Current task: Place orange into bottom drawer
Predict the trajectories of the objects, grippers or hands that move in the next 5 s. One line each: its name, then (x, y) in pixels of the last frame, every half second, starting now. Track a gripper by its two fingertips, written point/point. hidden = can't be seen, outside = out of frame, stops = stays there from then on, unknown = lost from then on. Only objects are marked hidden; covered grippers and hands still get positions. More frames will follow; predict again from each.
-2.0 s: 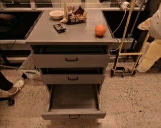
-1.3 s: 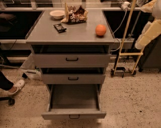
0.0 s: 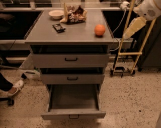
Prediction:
orange: (100, 30) (100, 30) (100, 30) (100, 30) (101, 29) (101, 29) (100, 29) (95, 30) (96, 32) (101, 34) (111, 30)
robot gripper: (125, 37)/(134, 10) (114, 38)/(122, 14) (102, 39)/(109, 19) (95, 40)/(101, 22) (94, 40)/(101, 23) (93, 40)/(100, 23) (92, 39)/(99, 26) (93, 38)/(96, 28) (96, 39)/(98, 29) (101, 41)/(102, 30) (110, 39)/(112, 27)

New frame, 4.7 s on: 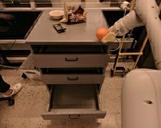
orange: (102, 34) (115, 28) (120, 33) (121, 33) (120, 33) (121, 37) (114, 47) (102, 61) (91, 75) (90, 77) (90, 79)
robot gripper: (103, 41)/(104, 31) (114, 38)/(116, 25) (119, 44)/(122, 30) (120, 45)/(122, 29) (120, 46)/(122, 28) (120, 50)/(122, 32) (113, 59)/(115, 43) (102, 70)/(104, 57) (91, 82)/(93, 71) (90, 84)/(92, 73) (89, 86)/(91, 75)

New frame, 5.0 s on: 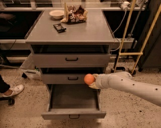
orange: (90, 79) (92, 85) (92, 87) (90, 91) (89, 98) (89, 98) (89, 99) (89, 99) (89, 99) (88, 100) (86, 100)
robot gripper: (89, 86)/(91, 75) (92, 91)/(94, 81) (92, 93)/(94, 83) (90, 97)/(92, 88) (89, 104)/(91, 95) (89, 104)/(91, 95) (89, 104)/(91, 96) (89, 104)/(91, 96) (89, 104)/(91, 96) (89, 105)/(91, 96) (88, 106)/(91, 95)

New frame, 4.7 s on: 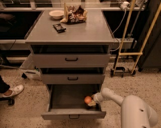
orange: (88, 100) (85, 100) (81, 99) (83, 100) (83, 100) (82, 99) stops
robot gripper: (89, 105)/(91, 96) (88, 107)/(92, 94) (88, 109)/(93, 92) (94, 101)/(98, 83) (96, 98)/(99, 80) (99, 95)/(101, 75) (106, 92)/(107, 70) (110, 95)/(111, 71) (116, 103)/(118, 77) (123, 114)/(128, 85) (130, 125)/(138, 93)

